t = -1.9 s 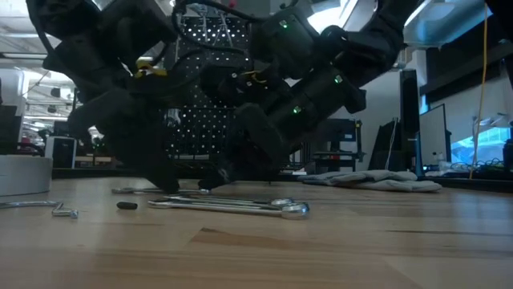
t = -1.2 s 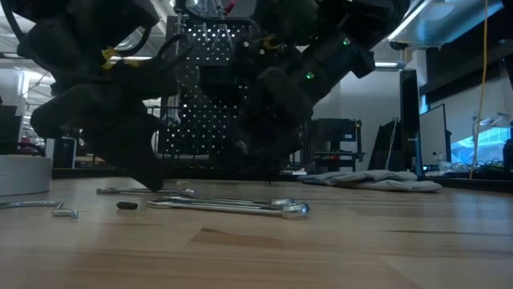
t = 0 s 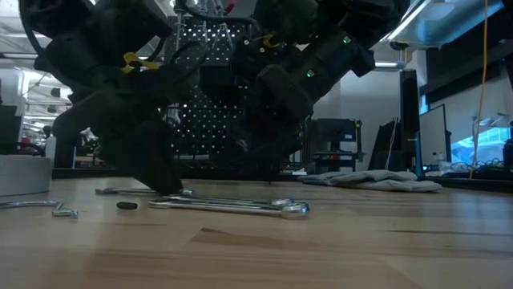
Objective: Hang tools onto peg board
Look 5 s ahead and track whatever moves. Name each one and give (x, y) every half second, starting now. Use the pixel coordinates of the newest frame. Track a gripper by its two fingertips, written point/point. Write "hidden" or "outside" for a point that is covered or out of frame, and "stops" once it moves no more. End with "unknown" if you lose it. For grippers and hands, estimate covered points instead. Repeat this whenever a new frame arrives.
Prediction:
silver combination wrench: (144, 191) (147, 191) (148, 184) (148, 184) (150, 183) (147, 183) (143, 182) (139, 182) (133, 163) (114, 83) (126, 74)
robot's left gripper: (174, 202)/(168, 206) (170, 206)/(169, 206) (176, 183)/(176, 183) (175, 189)/(175, 189) (174, 190)/(174, 190) (174, 190)/(174, 190) (176, 189)/(176, 189) (158, 190)/(155, 193) (154, 190)/(154, 191) (124, 83)/(123, 82) (135, 60)/(135, 60)
robot's right gripper: (220, 150)/(220, 150) (220, 150)/(220, 150) (209, 138)/(210, 138) (206, 138)/(206, 138) (204, 155)/(206, 153) (192, 180)/(197, 176) (191, 180)/(192, 180) (192, 180)/(192, 180) (195, 180)/(198, 178) (252, 102)/(250, 105) (261, 88)/(257, 91)

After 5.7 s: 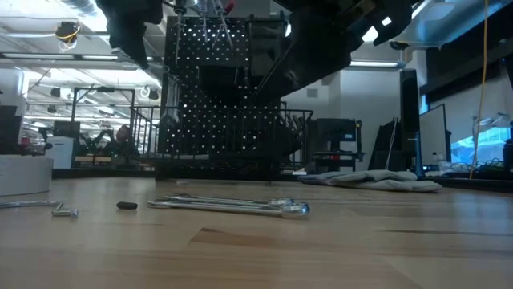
silver combination wrench: (143, 63) (161, 76) (169, 91) (171, 100) (171, 100) (171, 100) (171, 100) (171, 100) (171, 100) hidden hidden
long silver combination wrench: (230, 200) (230, 200) (230, 200) (230, 200) (230, 200) (230, 200) (230, 200) (238, 197) (249, 193) stops
robot's left gripper: (145, 68)/(145, 68) (162, 83)/(162, 82) (167, 97)/(167, 96) (148, 83)/(151, 81) (129, 20)/(124, 7) (152, 52)/(140, 36) (158, 165)/(148, 163) (152, 160)/(143, 159) (184, 136)/(178, 132) (225, 150)/(220, 148) (234, 188)/(227, 192)
robot's right gripper: (258, 88)/(254, 91) (258, 89)/(254, 92) (258, 89)/(254, 92) (258, 89)/(254, 92) (259, 89)/(255, 92) (299, 82)/(291, 88) (285, 132)/(283, 133) (280, 186)/(281, 185) (301, 205)/(301, 205) stops

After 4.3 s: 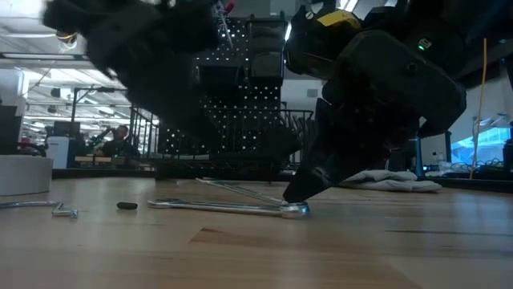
long silver combination wrench: (249, 193) (251, 193) (253, 194) (252, 193) (248, 189) (206, 79) (152, 43) (142, 42) (132, 41) (137, 37) (151, 30)
robot's left gripper: (217, 142)/(214, 140) (233, 162)/(227, 162) (229, 201)/(220, 205) (226, 202)/(220, 203) (229, 194)/(224, 195) (196, 91)/(193, 90) (153, 45)/(155, 47) (141, 57)/(145, 61) (136, 53)/(142, 54) (128, 27)/(131, 22) (143, 27)/(148, 25)
robot's right gripper: (300, 207)/(300, 206) (302, 209)/(302, 208) (302, 209)/(302, 209) (304, 211)/(304, 210) (319, 118)/(319, 118) (348, 50)/(348, 50) (336, 67)/(336, 67) (314, 86)/(314, 86) (293, 74)/(294, 74) outside outside

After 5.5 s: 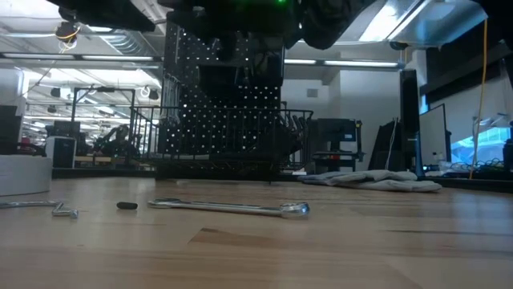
long silver combination wrench: (166, 23) (181, 78) (196, 134) (211, 189) (211, 189) (211, 189) (211, 189) (214, 189) (215, 189) (208, 190) (202, 192)
robot's left gripper: (147, 24)/(152, 23) (149, 21)/(153, 22) (156, 33)/(157, 33) (179, 84)/(181, 81) (129, 131)/(123, 131) (124, 130)/(117, 130) (124, 130)/(117, 130) (124, 130)/(117, 130) (125, 130)/(118, 130) (156, 132)/(149, 138) (158, 179)/(148, 191)
robot's right gripper: outside/(169, 7) (162, 12)/(167, 20) (163, 8)/(168, 18) (241, 95)/(243, 97) (184, 119)/(196, 125) (183, 130)/(200, 131) (199, 170)/(213, 170) (202, 183)/(213, 182) (204, 186)/(206, 186) (195, 191)/(197, 190) (184, 187)/(185, 186)

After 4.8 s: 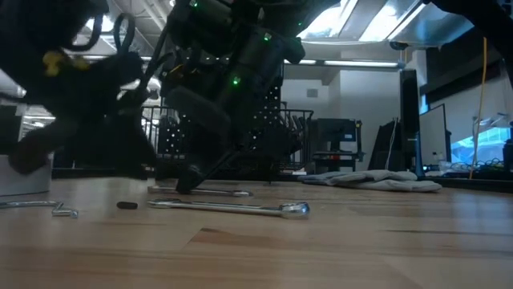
long silver combination wrench: (200, 192) (203, 192) (199, 190) (182, 182) (176, 180) (166, 153) (163, 146) (166, 145) (170, 141) (171, 140) (182, 70)
robot's left gripper: (159, 162)/(150, 173) (159, 181)/(149, 193) (151, 177)/(137, 190) (159, 174)/(146, 186) (151, 181)/(150, 183) (144, 160)/(143, 161) (134, 153)/(134, 153) (137, 152)/(136, 152) (138, 149)/(137, 149) (140, 148)/(136, 149) (95, 86)/(86, 83)
robot's right gripper: (186, 190)/(187, 189) (186, 185)/(187, 185) (183, 180)/(185, 180) (158, 164)/(160, 165) (156, 160)/(158, 161) (199, 131)/(200, 133) (206, 120)/(208, 120) (198, 136)/(202, 135) (208, 151)/(212, 148) (204, 143)/(205, 143) (206, 82)/(207, 82)

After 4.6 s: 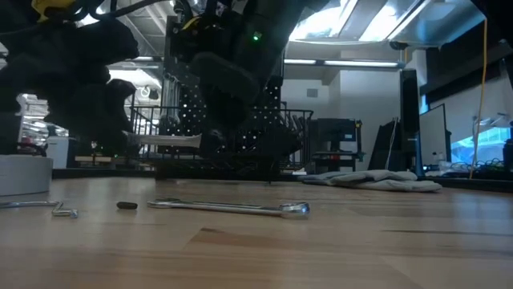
long silver combination wrench: (172, 140) (182, 64) (175, 63) (175, 75) (173, 83) (173, 82) (176, 83) (179, 87) (174, 95) (168, 100) (168, 100)
robot's left gripper: (139, 148)/(132, 150) (94, 67)/(85, 62) (89, 78)/(82, 73) (91, 75)/(83, 69) (93, 73)/(86, 67) (93, 73)/(86, 67) (93, 73)/(86, 67) (93, 73)/(86, 67) (92, 73)/(86, 67) (93, 73)/(86, 66) (105, 42)/(95, 31)
robot's right gripper: (204, 143)/(205, 143) (201, 64)/(202, 64) (186, 67)/(187, 68) (190, 83)/(191, 83) (181, 87)/(183, 88) (180, 93)/(181, 93) (182, 92)/(183, 93) (188, 96)/(191, 97) (188, 93)/(199, 96) (218, 39)/(225, 45) (270, 75)/(269, 85)

